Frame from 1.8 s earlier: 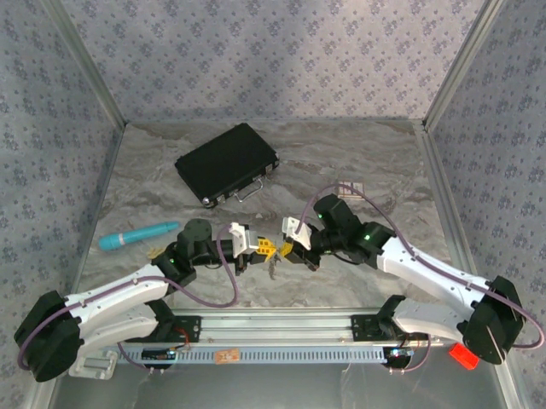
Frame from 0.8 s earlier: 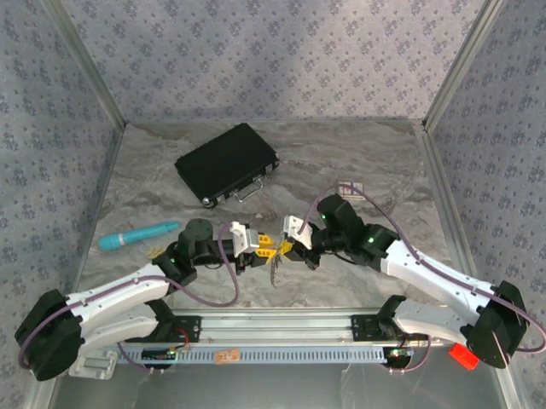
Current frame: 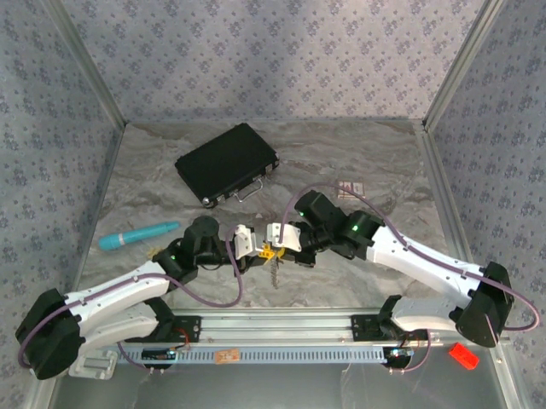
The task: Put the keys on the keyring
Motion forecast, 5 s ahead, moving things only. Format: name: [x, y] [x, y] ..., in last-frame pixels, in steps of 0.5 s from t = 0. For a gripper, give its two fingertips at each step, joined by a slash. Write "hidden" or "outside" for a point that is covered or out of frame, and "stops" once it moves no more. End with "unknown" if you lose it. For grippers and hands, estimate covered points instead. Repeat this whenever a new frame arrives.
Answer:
robot's right gripper: [279, 253]/[279, 253] [286, 252]/[289, 242] [284, 251]/[286, 241] [280, 248]/[281, 245] [281, 249]/[281, 249] [281, 253]/[281, 253] [277, 254]/[277, 253] [276, 256]/[277, 248] [280, 251]/[281, 242] [279, 252]/[280, 251] [277, 253]/[277, 249]

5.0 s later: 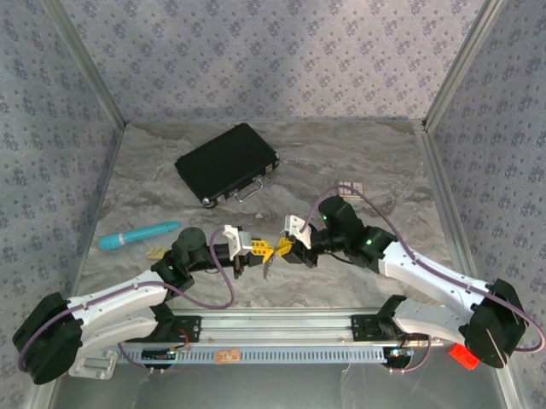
robot's right gripper: [277, 253]/[277, 249] [277, 253]/[278, 247] [276, 251]/[276, 250] [280, 252]/[280, 251] [278, 255]/[278, 254] [279, 256]/[279, 249] [285, 256]/[287, 245] [280, 252]/[280, 248] [277, 254]/[278, 249] [286, 256]/[289, 245] [284, 261]/[287, 249]

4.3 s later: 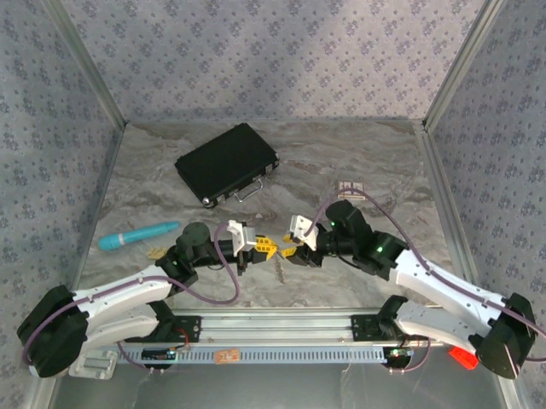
robot's right gripper: [282, 252]/[284, 241] [287, 264]/[289, 252] [285, 262]/[288, 249] [282, 263]/[285, 250] [277, 263]/[280, 249] [275, 263]/[278, 248] [273, 261]/[277, 245] [273, 262]/[278, 244] [275, 257]/[280, 240] stops

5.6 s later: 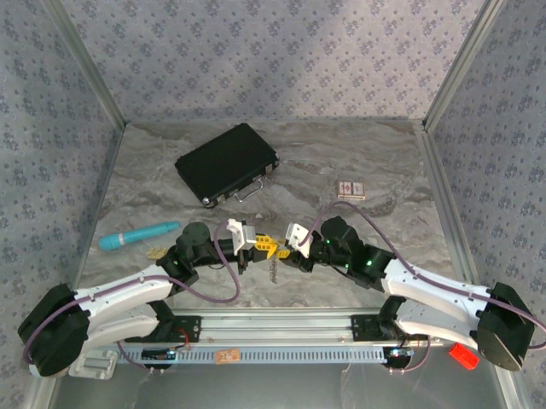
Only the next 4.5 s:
large metal keyring holder: [275, 260] [277, 257] [279, 258] [272, 254] [248, 238] [242, 231] [265, 245] [276, 244] stops
key with black tag: [278, 253] [279, 252] [279, 249] [269, 246] [244, 235] [227, 229] hidden hidden [315, 254] [315, 254]
robot's left gripper: [277, 245]/[277, 245] [277, 244]/[277, 244] [276, 244]/[276, 244] [260, 228]/[267, 244] [189, 203]/[211, 211] [175, 207]/[202, 211] [177, 214]/[207, 214] [174, 210]/[205, 210] [143, 210]/[173, 203] [151, 208]/[180, 205]
robot's right gripper: [276, 252]/[280, 242] [278, 245]/[278, 245] [284, 243]/[284, 243] [280, 237]/[280, 236] [237, 217]/[237, 216] [265, 239]/[266, 239] [305, 253]/[305, 253] [321, 235]/[327, 222] [369, 210]/[385, 209] [366, 200]/[380, 199]

